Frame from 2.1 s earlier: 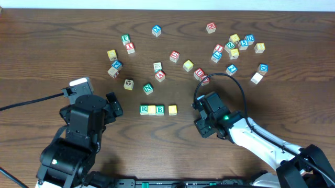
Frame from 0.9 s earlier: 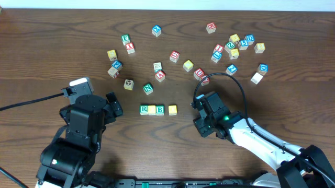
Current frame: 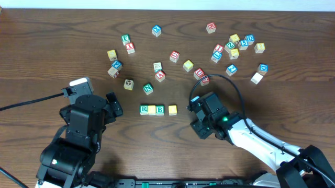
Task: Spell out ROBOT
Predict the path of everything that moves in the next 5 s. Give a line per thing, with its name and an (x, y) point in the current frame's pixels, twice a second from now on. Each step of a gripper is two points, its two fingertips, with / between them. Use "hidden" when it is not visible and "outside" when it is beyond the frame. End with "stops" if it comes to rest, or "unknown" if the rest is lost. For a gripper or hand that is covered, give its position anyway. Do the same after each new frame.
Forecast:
robot's right gripper: (193, 128)/(203, 120) (196, 127)/(201, 123) (196, 126)/(199, 123) (193, 120)/(197, 118) (189, 109)/(193, 108) (189, 111)/(193, 110) (183, 107)/(187, 106) (186, 104)/(190, 104) (182, 109)/(187, 109) (179, 110)/(183, 110) (177, 110)/(181, 110)

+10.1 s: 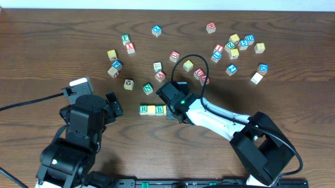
green R block: (143, 110) (140, 110) (137, 110) stops
yellow O block: (152, 110) (148, 110) (144, 110) stops
green B block: (160, 110) (156, 110) (152, 111) stops
yellow O block: (167, 110) (164, 110) (160, 111) stops
robot's right gripper: (176, 110)/(181, 110) (168, 112)/(191, 111) (168, 112)/(191, 111) (168, 112)/(191, 111) (168, 109)/(191, 108) (169, 103)/(192, 104) (176, 100)/(199, 101) (181, 101)/(204, 103) (190, 102)/(213, 105) (181, 112)/(204, 113) (178, 108)/(201, 109)

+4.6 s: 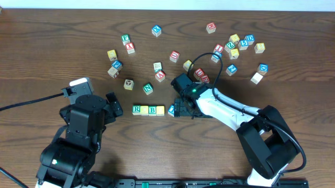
robot's right gripper: (180, 112)/(204, 113) (177, 107)/(200, 108) (176, 106)/(199, 106) (175, 107)/(197, 106) (174, 106)/(197, 106) (174, 106)/(197, 106) (174, 106)/(197, 106) (184, 110)/(207, 110) (204, 96)/(230, 99) (214, 94)/(243, 95) (215, 94)/(244, 95)

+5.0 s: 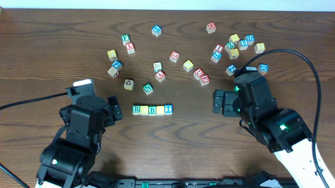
green R block: (137, 110) (137, 110) (137, 110) (137, 110) (137, 110) (137, 110) (138, 110) (140, 111) (144, 111) (148, 112) (149, 112)
yellow O block: (144, 110) (144, 110) (144, 110) (144, 110) (144, 110) (144, 110) (146, 110) (148, 111) (152, 111) (156, 112) (157, 112)
green B block: (152, 111) (152, 111) (152, 111) (152, 111) (152, 111) (152, 111) (154, 111) (156, 111) (160, 111) (164, 112) (165, 112)
yellow O block: (160, 111) (160, 111) (160, 111) (160, 111) (160, 111) (160, 111) (161, 111) (164, 111) (168, 111) (172, 111) (173, 111)
blue T block: (169, 110) (169, 110) (169, 110) (169, 110) (169, 110) (169, 110) (170, 110) (172, 110) (176, 110) (180, 109) (181, 109)
robot's left gripper: (79, 103)/(111, 96) (86, 108)/(92, 106) (103, 108)/(104, 107) (119, 109)/(120, 108) (122, 116)/(123, 116) (124, 112)/(125, 112) (130, 111)/(131, 111) (133, 112)/(134, 112) (137, 112)/(138, 112) (143, 114)/(144, 114) (140, 112)/(141, 113)
robot's right gripper: (215, 94)/(244, 95) (230, 98)/(260, 99) (231, 103)/(262, 103) stops

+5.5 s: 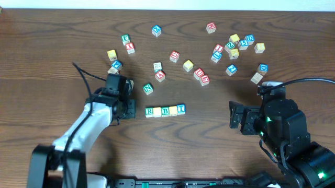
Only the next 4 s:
robot's left gripper: (127, 111)/(128, 111) (118, 97)/(126, 97) (100, 92)/(129, 95) (95, 86)/(127, 93) (83, 77)/(120, 86) (64, 101)/(106, 110) (59, 109)/(102, 116) (65, 103)/(106, 110) (70, 99)/(110, 106)

